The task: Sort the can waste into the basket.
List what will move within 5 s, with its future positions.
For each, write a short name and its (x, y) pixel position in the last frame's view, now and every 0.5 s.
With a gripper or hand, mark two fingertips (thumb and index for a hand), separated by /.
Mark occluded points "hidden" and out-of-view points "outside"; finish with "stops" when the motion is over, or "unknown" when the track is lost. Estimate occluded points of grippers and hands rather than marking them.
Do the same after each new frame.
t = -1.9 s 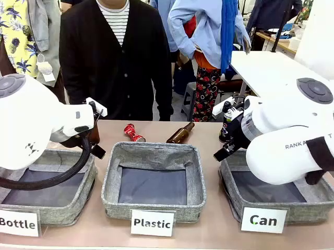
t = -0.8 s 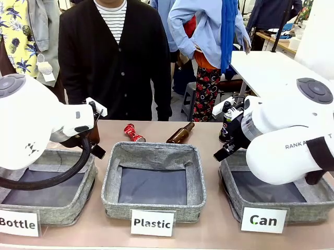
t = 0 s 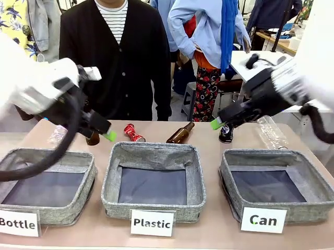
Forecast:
small plastic bottle with blue cap: (59, 134) (59, 134) (59, 134) (59, 134) (59, 134) (53, 89) (90, 81) (136, 153) (144, 163) (152, 174) (158, 182)
hand on the left: outside (94, 115)/(88, 120) (75, 104)/(67, 108) (71, 131)/(51, 134) (71, 135)/(52, 138) (66, 86)/(48, 94) (96, 73)/(88, 95) (158, 152)/(144, 168) (131, 124)/(121, 137) (104, 96)/(97, 106) (83, 78)/(80, 85)
robot's left gripper: (113, 140)/(92, 136) (26, 99)/(34, 113) outside outside outside stops
robot's right gripper: (231, 126)/(212, 127) (282, 113)/(278, 93) outside outside outside (303, 133)/(295, 120) (271, 123)/(262, 131) (271, 123)/(263, 131) (258, 123)/(251, 130) (243, 125)/(238, 135) (234, 124)/(228, 133)

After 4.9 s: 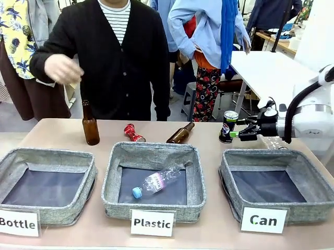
small plastic bottle with blue cap: (158, 182) (159, 183) (163, 189) stops
black soda can: (228, 127) (228, 127) (228, 127) (228, 122) (251, 117) (282, 136) (294, 158) (288, 180) (283, 190) stops
large clear plastic bottle: (271, 133) (271, 133) (271, 133) (271, 133) (271, 133) (271, 133) (271, 133) (271, 133) (270, 134) (244, 128) (184, 114)
hand on the left: (83, 73)/(79, 81) (83, 96)/(82, 101) outside outside outside outside outside outside outside outside outside
hand on the right: outside outside outside outside outside (196, 103)/(200, 104) (229, 114)/(238, 112) (252, 131)/(268, 123) (254, 137)/(274, 127) (230, 126)/(252, 123) (176, 111)/(196, 117)
robot's right gripper: (235, 124)/(229, 134) (228, 123)/(223, 131) (225, 123)/(221, 129) (223, 122)/(221, 126) (242, 108)/(241, 111) (280, 137)/(285, 144) (290, 161)/(296, 171) (287, 157)/(299, 175) (287, 152)/(301, 174) (278, 142)/(284, 157) (272, 116)/(280, 109)

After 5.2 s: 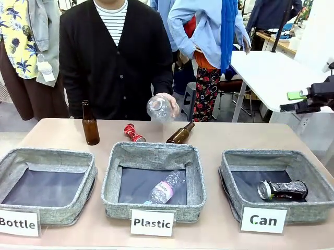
large clear plastic bottle: (161, 108) (150, 130) (141, 171) (140, 182) (137, 183) stops
hand on the left: outside outside outside outside outside outside outside (94, 111)/(87, 117) (88, 98)/(77, 107) (95, 113)/(89, 117) (92, 113)/(88, 116)
hand on the right: (155, 104)/(174, 115) (146, 127)/(168, 124) (136, 156)/(158, 157) (153, 130)/(169, 132) (178, 100)/(184, 101) outside outside outside outside outside outside
robot's left gripper: outside outside outside (6, 90)/(8, 114) (85, 109)/(67, 121) (100, 119)/(81, 127) (107, 119)/(87, 128) (143, 119)/(114, 122) (164, 111)/(136, 117) outside outside
robot's right gripper: (278, 109)/(285, 96) (270, 114)/(277, 105) (272, 114)/(279, 104) stops

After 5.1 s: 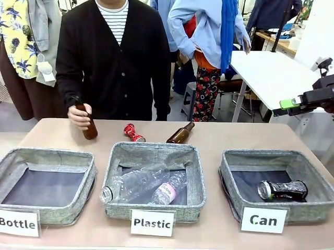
brown glass bottle: (86, 119) (60, 143) (34, 166) (17, 184) (30, 182) stops
hand on the left: (91, 113)/(87, 115) (66, 138)/(56, 138) (41, 163)/(26, 161) (19, 179)/(1, 175) (23, 145)/(15, 145) (74, 94)/(75, 99) outside outside outside outside outside
robot's left gripper: outside outside outside outside outside outside outside (76, 97)/(48, 109) (126, 115)/(101, 123) (124, 114)/(99, 122) (146, 113)/(124, 118)

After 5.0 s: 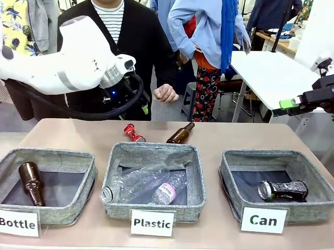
brown glass bottle: (180, 135) (180, 135) (180, 135) (154, 124) (93, 90) (82, 102) (49, 138) (58, 185) (53, 187) (48, 189) (46, 190)
hand on the left: outside outside outside (93, 112)/(89, 119) (95, 81)/(97, 104) (88, 97)/(83, 114) (62, 133)/(40, 149) (73, 173)/(51, 186) (79, 137)/(67, 147) (84, 101)/(82, 108) outside
hand on the right: (156, 94)/(159, 98) (162, 116)/(172, 121) (169, 139)/(184, 143) (147, 122)/(160, 130) (91, 87)/(90, 101) (99, 90)/(100, 107) (146, 105)/(146, 111) (159, 120)/(162, 123) outside outside outside
robot's left gripper: (146, 113)/(124, 118) (74, 91)/(56, 104) (1, 90)/outside outside outside outside outside outside outside outside outside

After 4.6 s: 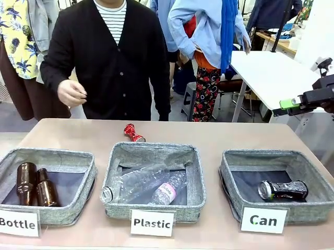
robot's left gripper: outside outside (96, 88)/(74, 99) (141, 119)/(118, 121) (147, 122)/(125, 123) (151, 121)/(128, 125) (158, 121)/(137, 130) (153, 129)/(133, 137) (150, 130)/(130, 137) (150, 129)/(130, 135) (147, 133)/(128, 138)

